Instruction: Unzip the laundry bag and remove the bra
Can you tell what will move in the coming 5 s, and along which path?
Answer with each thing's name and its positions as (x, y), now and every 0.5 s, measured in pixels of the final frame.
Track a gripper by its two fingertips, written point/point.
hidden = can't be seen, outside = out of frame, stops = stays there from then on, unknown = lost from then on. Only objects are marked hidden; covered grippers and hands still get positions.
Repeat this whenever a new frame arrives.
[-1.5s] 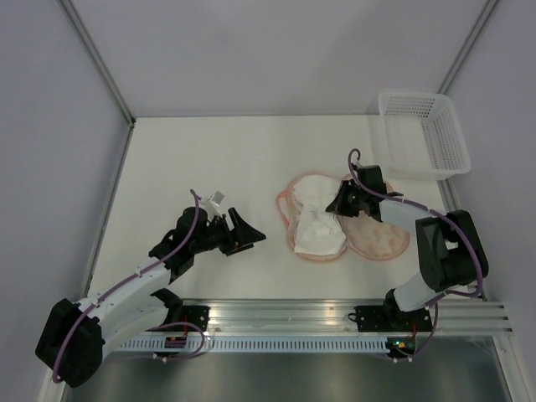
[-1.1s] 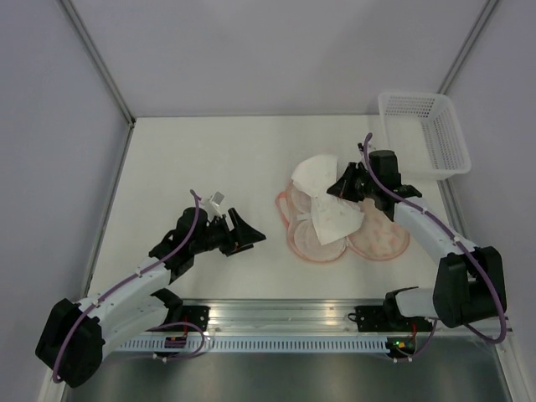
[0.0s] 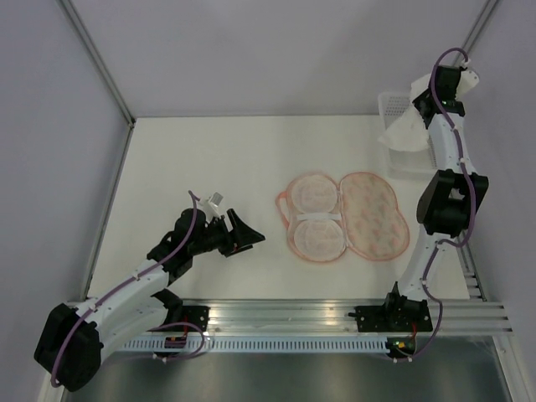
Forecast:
white bra: (414, 120) (410, 140) stops
pink patterned laundry bag: (344, 217) (344, 217) (344, 217) (344, 217) (343, 217) (335, 215) (315, 209) (291, 221) (281, 229) stops
robot's left gripper: (252, 244)/(264, 237) (252, 246)/(264, 238) (253, 245)/(264, 238) (251, 251)/(262, 244) (253, 251)/(263, 245) (252, 254)/(262, 247) (252, 253)/(261, 247) (237, 242)/(246, 236) (232, 247)/(242, 239) (237, 246)/(252, 238) (244, 241)/(261, 235)
robot's right gripper: (425, 105)/(425, 105) (419, 118)/(435, 135) (410, 187)/(427, 204) (395, 233)/(413, 248) (389, 242)/(398, 251) (386, 243)/(386, 243) (360, 206)/(360, 206) (283, 237)/(283, 237) (267, 246)/(286, 235) (293, 225)/(320, 220) (312, 221)/(340, 221)

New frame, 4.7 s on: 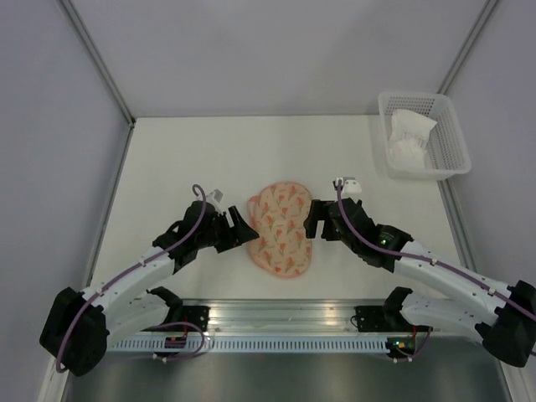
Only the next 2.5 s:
pink patterned laundry bag: (281, 229) (281, 229) (283, 227) (277, 202) (243, 164) (201, 143)
robot's left gripper: (241, 242)/(257, 235) (243, 244)/(261, 238) (254, 241)/(265, 239) (265, 223)/(265, 223) (209, 148)/(209, 148) (166, 141)/(168, 119)
robot's right gripper: (305, 223)/(332, 222) (316, 219)/(343, 221) (318, 222)/(344, 224) (318, 222)/(345, 224) (322, 224)/(348, 226) (319, 228)/(346, 229)

